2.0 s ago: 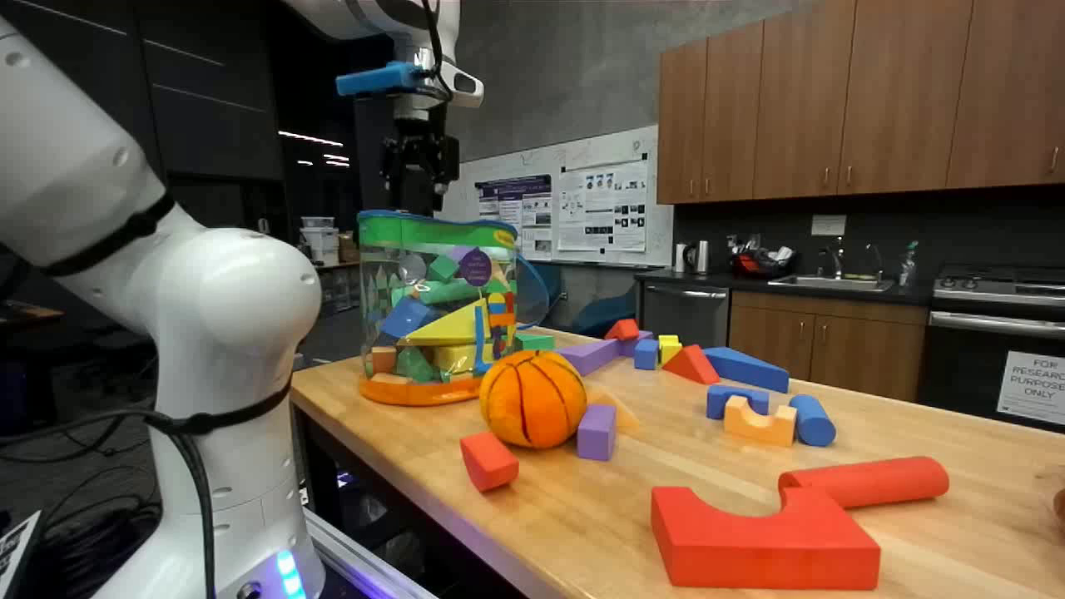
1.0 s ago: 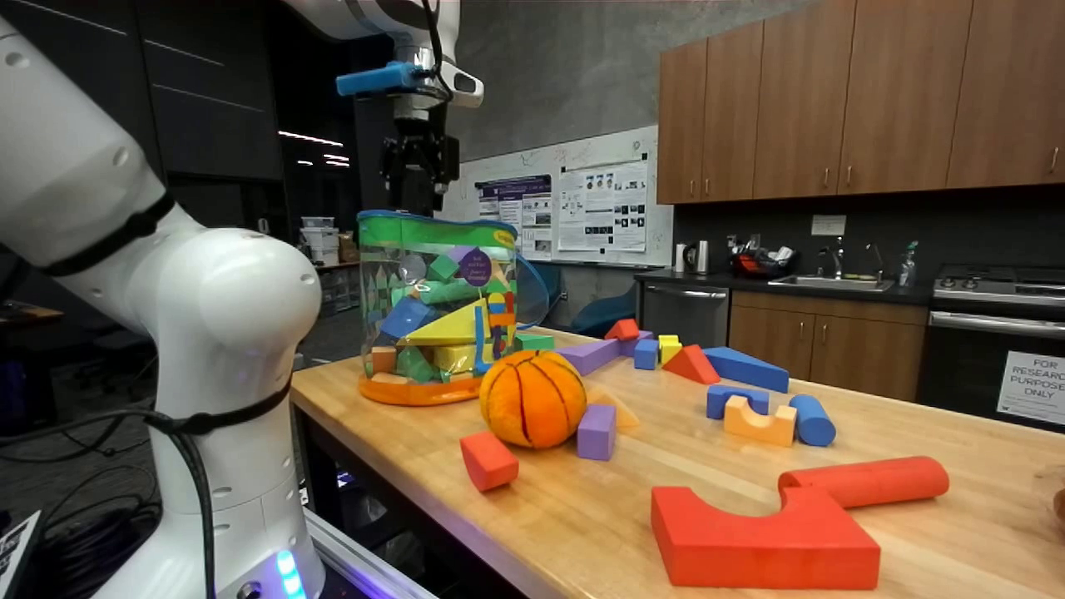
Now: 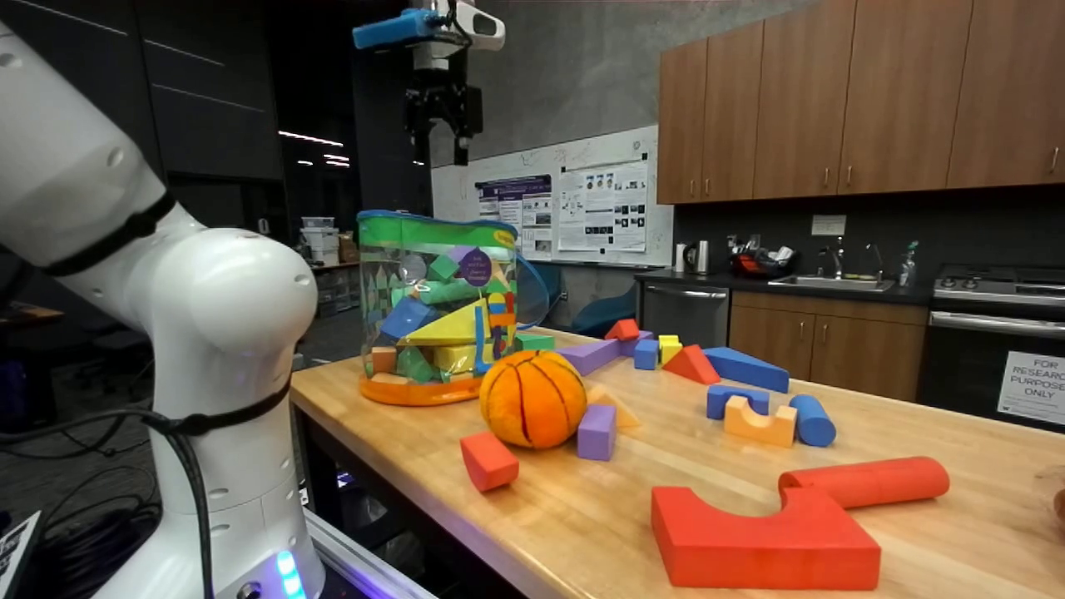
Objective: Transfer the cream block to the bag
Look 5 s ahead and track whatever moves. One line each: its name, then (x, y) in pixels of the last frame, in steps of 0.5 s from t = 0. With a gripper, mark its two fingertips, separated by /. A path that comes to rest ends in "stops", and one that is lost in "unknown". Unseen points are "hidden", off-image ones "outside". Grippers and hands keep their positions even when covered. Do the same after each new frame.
gripper: (461, 168)/(424, 165) (522, 140)/(488, 129) (594, 167)/(563, 148) (627, 235)/(609, 203) (658, 304)/(646, 275) (654, 314)/(644, 294) (646, 311)/(636, 291) (661, 331)/(656, 312) (713, 373)/(715, 354) (745, 397)/(751, 380) (765, 409)/(776, 394)

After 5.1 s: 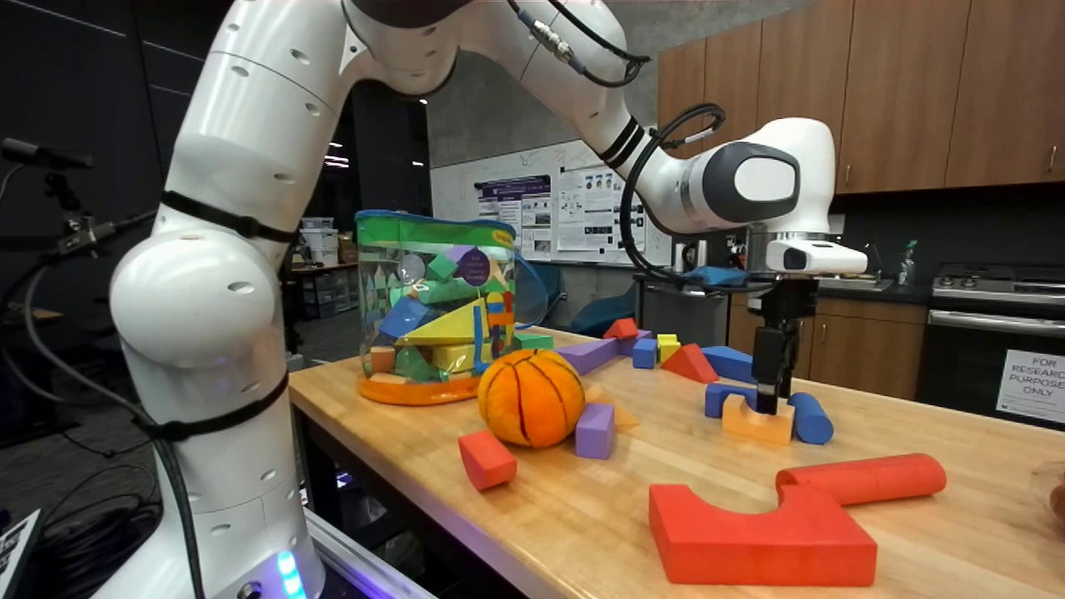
cream arch block: (759, 423) (759, 423) (759, 423) (757, 421) (756, 418) (773, 365) (727, 281) (677, 196) (621, 136) (545, 147) (489, 165)
blue cylinder block: (810, 419) (811, 419) (814, 421) (814, 421) (814, 421) (811, 421) (802, 420) (792, 419) stops
gripper: (767, 414)/(780, 398) (771, 417)/(786, 402) (769, 446)/(785, 432) (773, 443)/(786, 432) (779, 440)/(786, 433) (803, 386)/(805, 379) (820, 270)/(816, 266) (731, 182)/(726, 182) (645, 129)/(641, 133) (553, 133)/(549, 139) (508, 154)/(502, 160)

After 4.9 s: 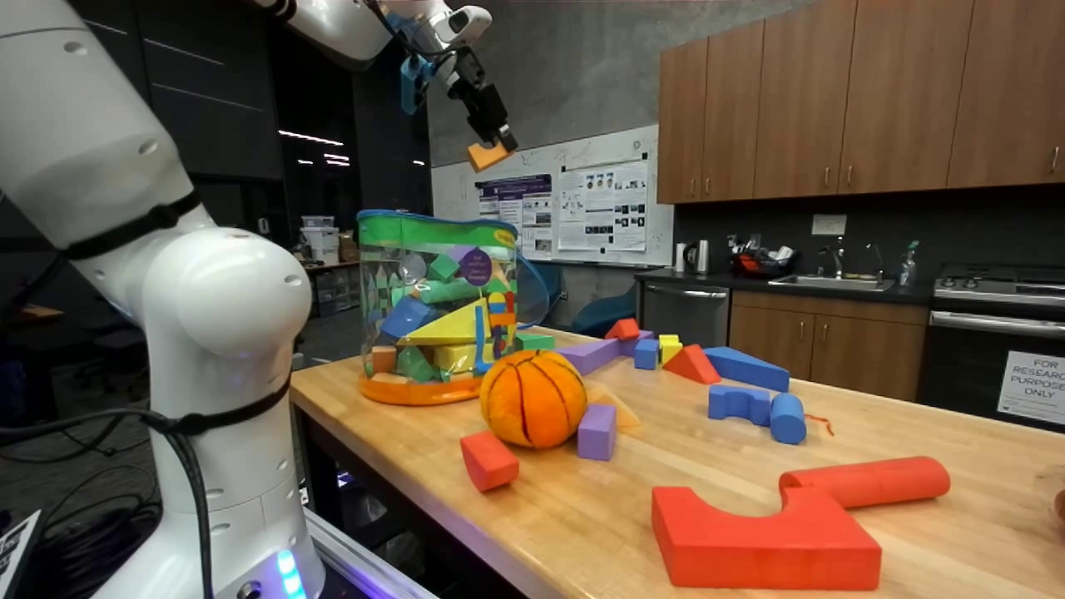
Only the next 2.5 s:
cream arch block: (489, 155) (487, 193) (484, 231) (478, 241) (472, 251) (468, 258)
gripper: (515, 151)/(510, 157) (500, 172)/(493, 177) (495, 236)/(487, 242) stops

